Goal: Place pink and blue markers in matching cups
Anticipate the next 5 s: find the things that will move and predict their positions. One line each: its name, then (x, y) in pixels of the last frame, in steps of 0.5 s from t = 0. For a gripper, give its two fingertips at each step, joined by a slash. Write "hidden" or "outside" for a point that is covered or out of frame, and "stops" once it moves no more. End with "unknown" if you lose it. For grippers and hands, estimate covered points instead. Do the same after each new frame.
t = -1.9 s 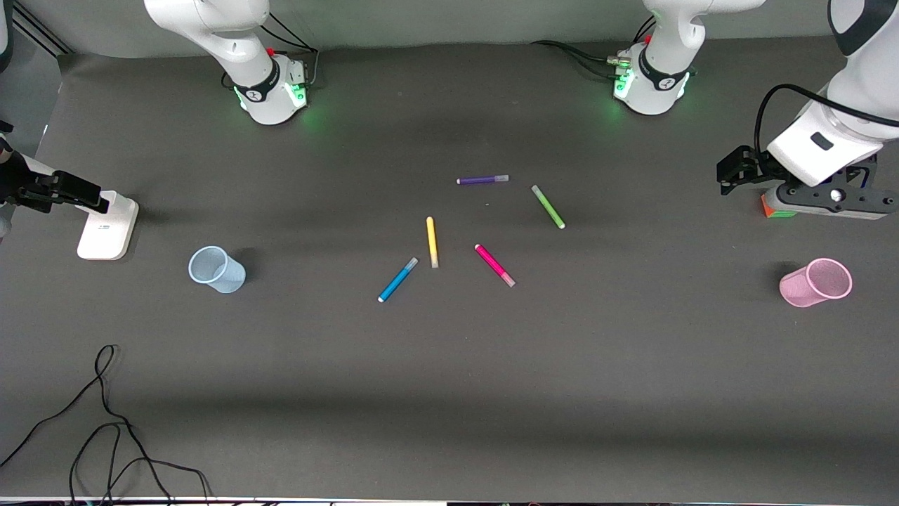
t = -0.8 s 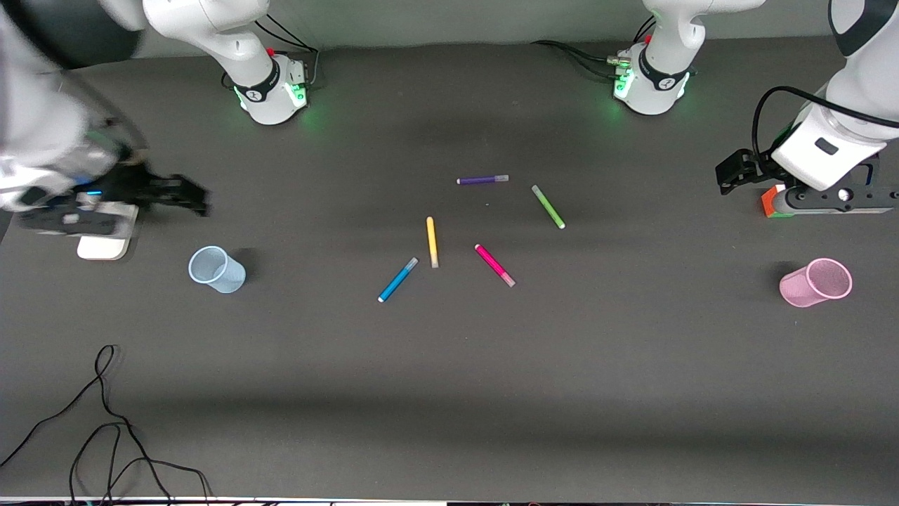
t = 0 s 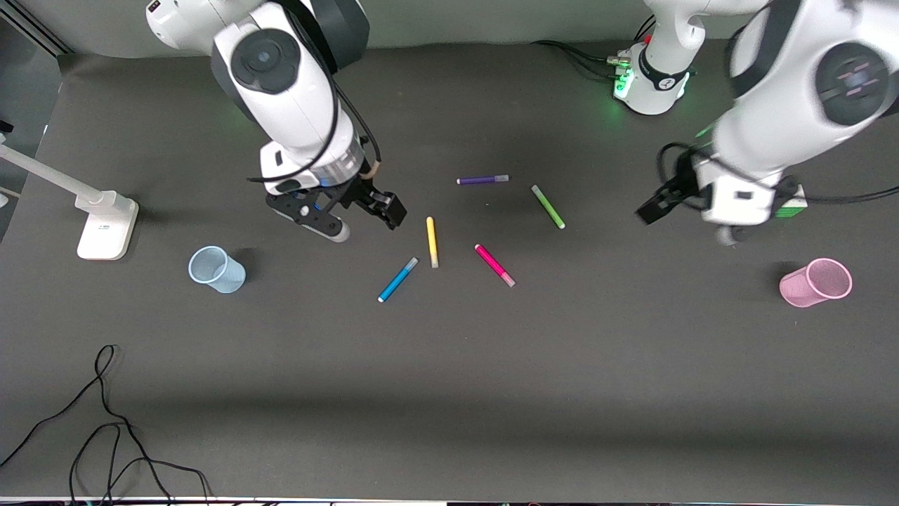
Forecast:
blue marker: (398, 280) (398, 280) (398, 280) (398, 280) (398, 280) (398, 280) (398, 280) (398, 280) (398, 280) (389, 263) (344, 238)
pink marker: (494, 266) (494, 266) (494, 266) (494, 266) (494, 266) (494, 266) hidden hidden hidden hidden (766, 221)
robot's left gripper: (641, 217)/(678, 184) (576, 261)/(603, 225) (540, 282)/(557, 245) (511, 288)/(523, 253) (494, 281)/(509, 252) (489, 276)/(508, 250) (490, 271)/(504, 255) (502, 268)/(507, 264) (565, 252)/(573, 249) (693, 200)/(704, 199) (763, 202)/(774, 206)
robot's right gripper: (350, 206)/(393, 225) (365, 224)/(402, 245) (366, 247)/(397, 268) (370, 264)/(397, 285) (372, 267)/(399, 287) (375, 271)/(402, 292) (378, 274)/(402, 293) (386, 282)/(398, 291) (392, 285)/(397, 289) (385, 271)/(390, 275) (349, 234)/(356, 239)

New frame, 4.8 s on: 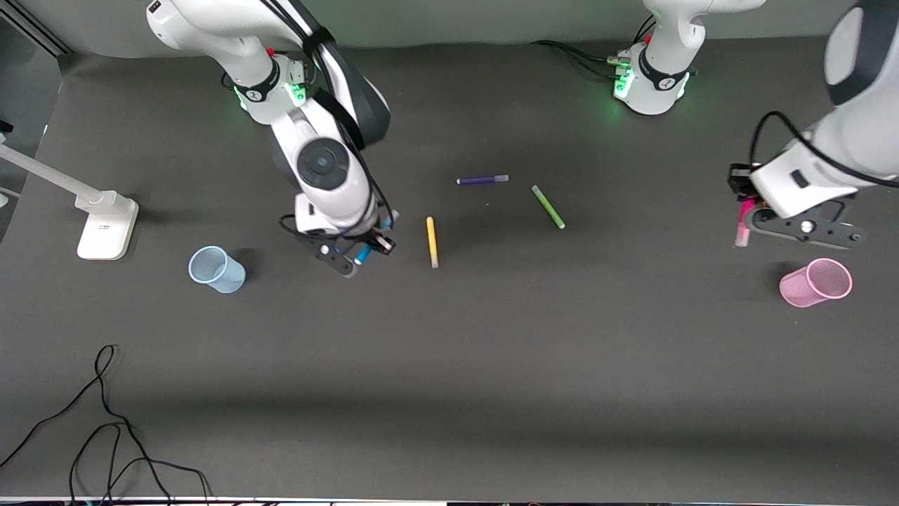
blue marker: (375, 239) (276, 234) (185, 224) (183, 220) (181, 216) (190, 233) (197, 241) (204, 249) (215, 263) stops
pink marker: (747, 212) (804, 240) (833, 257) (834, 256) (825, 256) (826, 262) (825, 268) (820, 276) (811, 287) stops
robot's left gripper: (746, 198)/(757, 200) (814, 229)/(824, 235) (838, 254)/(845, 262) (841, 255)/(846, 263) (827, 257)/(832, 264) (826, 264)/(830, 271) (830, 269)/(834, 276) (831, 267)/(840, 282) (841, 259)/(869, 298) (890, 249)/outside (808, 224)/(863, 264)
robot's right gripper: (368, 242)/(374, 246) (266, 243)/(274, 246) (182, 231)/(190, 234) (180, 225)/(187, 227) (181, 221)/(188, 223) (190, 241)/(196, 242) (195, 247)/(201, 249) (201, 249)/(209, 251) (189, 248)/(215, 256) (154, 248)/(187, 256) (101, 236)/(145, 242)

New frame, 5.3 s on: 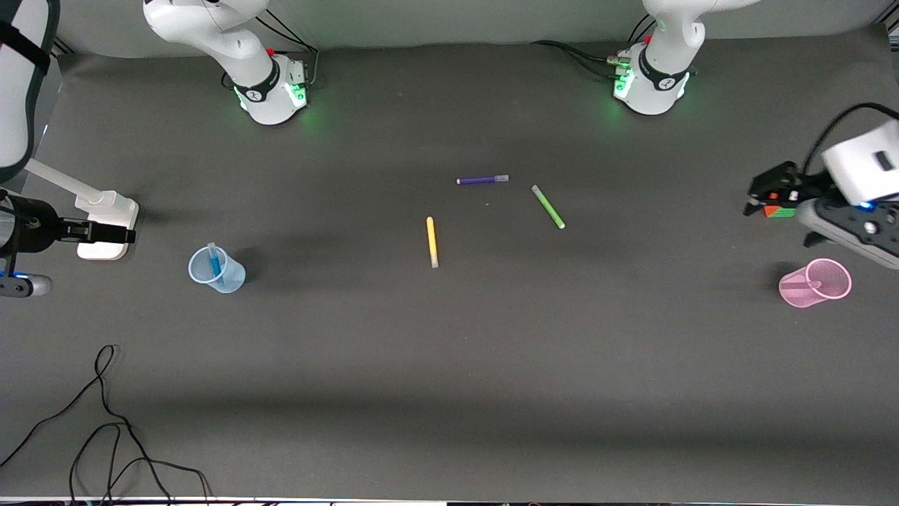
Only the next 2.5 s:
robot's left gripper: (749, 213)/(807, 242) (696, 188)/(758, 197) (691, 184)/(752, 187) (692, 185)/(753, 193) (710, 191)/(771, 201) (722, 194)/(785, 203)
robot's right gripper: (85, 232)/(132, 237) (80, 236)/(128, 239) (59, 211)/(111, 211) (47, 204)/(98, 205) (47, 202)/(99, 204) (53, 203)/(106, 203)

